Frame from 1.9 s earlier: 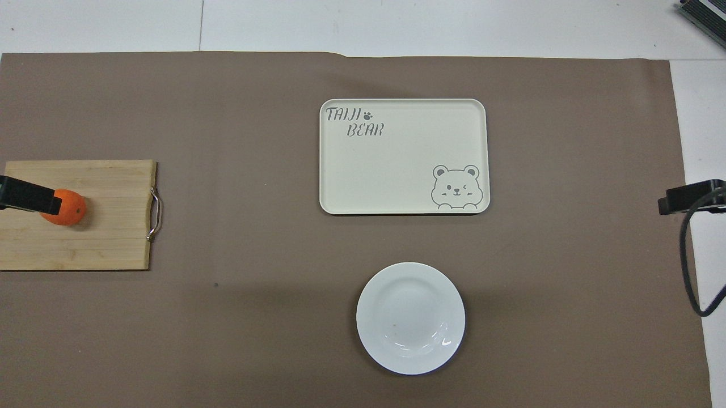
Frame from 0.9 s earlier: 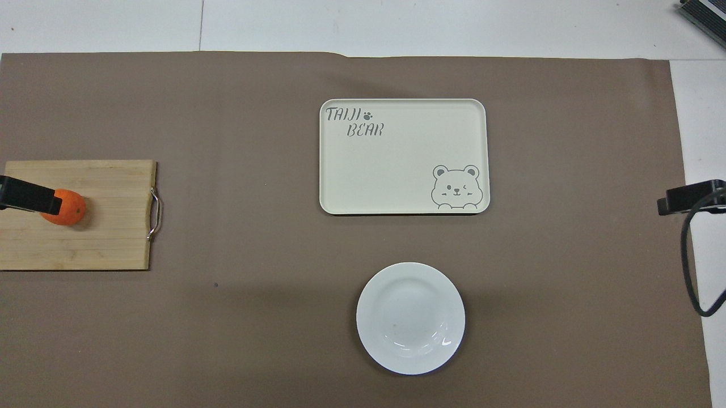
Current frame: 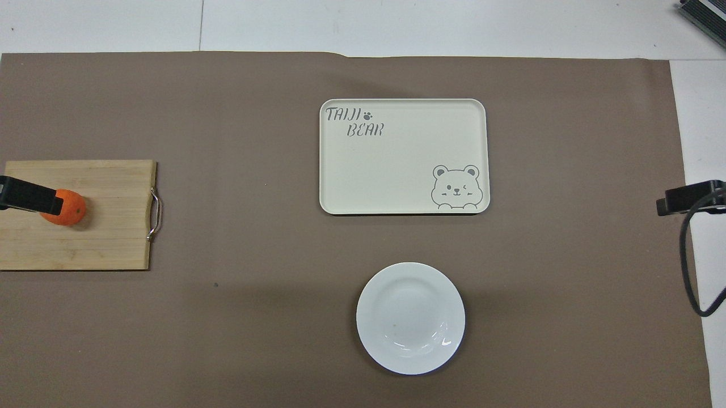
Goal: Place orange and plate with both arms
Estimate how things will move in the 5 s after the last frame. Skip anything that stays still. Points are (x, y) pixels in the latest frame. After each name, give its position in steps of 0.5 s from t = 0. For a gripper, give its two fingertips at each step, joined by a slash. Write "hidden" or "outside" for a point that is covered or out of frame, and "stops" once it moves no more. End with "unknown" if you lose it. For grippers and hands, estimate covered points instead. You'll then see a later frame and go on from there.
orange: (62, 207) (62, 207) (62, 207) (62, 207) (62, 207) (62, 207) (62, 207) (62, 207) (62, 207) (59, 205) (92, 204)
robot's left gripper: (51, 206)/outside (51, 205)/outside (53, 202)/outside (43, 181)/outside outside (19, 176)/outside (44, 187)/(3, 174) (71, 197)/(33, 185) (79, 207)/(42, 196) (74, 202)/(43, 193) (108, 200)/(77, 189)

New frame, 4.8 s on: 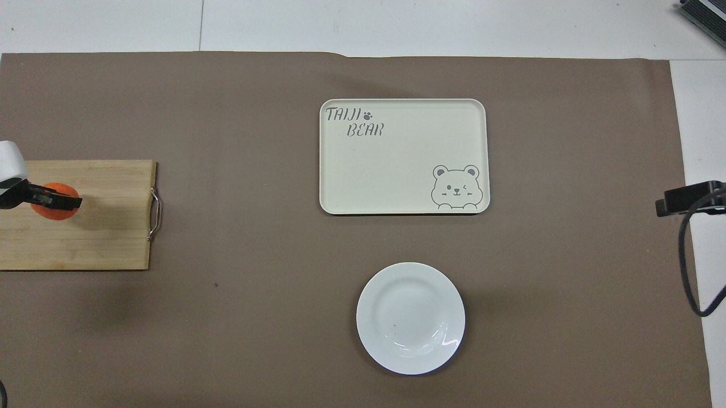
orange: (56, 202) (162, 208) (255, 213) (341, 242) hidden hidden (415, 304) stops
robot's left gripper: (83, 201)/(51, 191) (184, 199)/(151, 192) (291, 210)/(255, 209) (391, 253)/(355, 254) (428, 294)/(395, 292) (432, 301)/(391, 297) (425, 288)/(380, 286) (355, 242)/(307, 240) (230, 208)/(182, 200) (133, 209)/(77, 195) (78, 200)/(10, 185)
robot's right gripper: outside/(663, 208) outside/(663, 208) outside/(663, 208) outside/(662, 208) outside/(662, 208) outside/(662, 208) (722, 213)/(658, 213) (673, 224)/(619, 223) (614, 229)/(570, 225) (563, 243)/(530, 237) (532, 253)/(506, 251)

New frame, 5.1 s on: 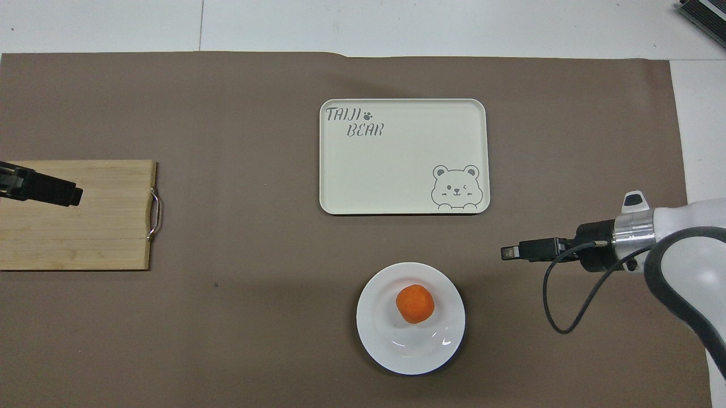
robot's left gripper: (71, 196)/(3, 182) (53, 193)/outside (67, 202)/(1, 191) (72, 216)/(8, 203) (75, 218)/(12, 202) (75, 218)/(12, 203) (75, 218)/(13, 202) (75, 218)/(13, 202) (75, 217)/(12, 201) (74, 214)/(11, 198) (73, 208)/(9, 194)
robot's right gripper: (528, 255)/(503, 253) (509, 272)/(489, 273) (491, 287)/(477, 291) (467, 297)/(453, 303) (464, 310)/(449, 316) (462, 314)/(447, 320) (455, 314)/(445, 318) (450, 316)/(446, 317) (448, 316)/(448, 317) (446, 314)/(446, 314) (446, 299)/(445, 299)

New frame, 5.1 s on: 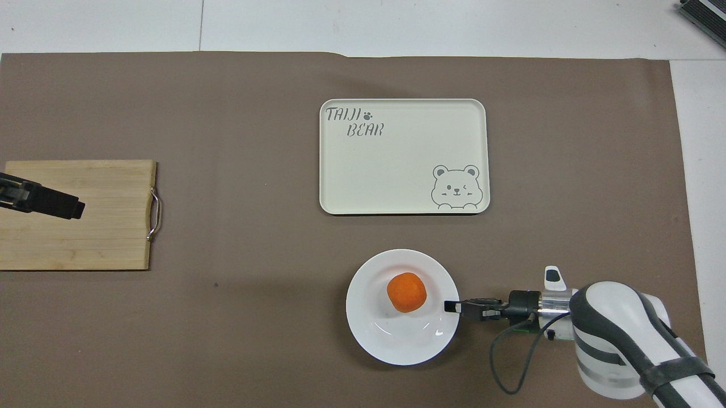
orange: (406, 292) (407, 243) (409, 199) (410, 154) (410, 115) (404, 120) (402, 124) (402, 129) (403, 133) stops
white round plate: (403, 307) (402, 259) (402, 215) (403, 170) (402, 131) (398, 134) (396, 139) (397, 143) (397, 146) stops
robot's right gripper: (446, 294)/(446, 294) (447, 262)/(446, 262) (448, 222)/(447, 221) (448, 177)/(447, 177) (444, 141)/(444, 140) (438, 144)/(438, 143) (436, 148)/(436, 147) (437, 152)/(436, 151) (439, 155)/(437, 153) (453, 160)/(438, 149) (476, 154)/(453, 145)

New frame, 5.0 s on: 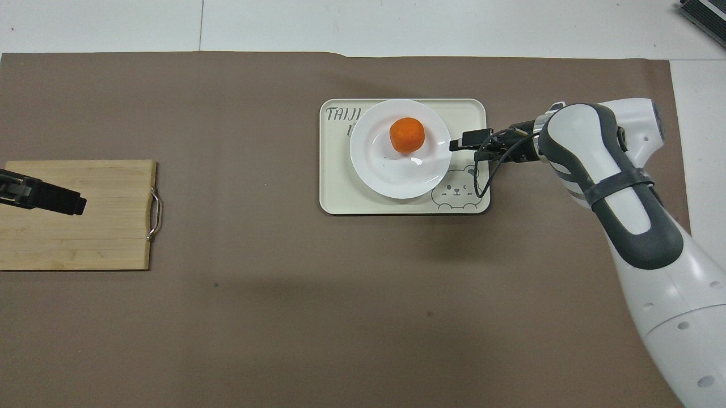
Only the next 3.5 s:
robot's right gripper: (475, 155)/(452, 146) (509, 149)/(477, 142) (552, 148)/(510, 146) (604, 156)/(556, 154) (658, 164)/(604, 161) (714, 193)/(656, 186) outside/(682, 211) outside/(677, 204)

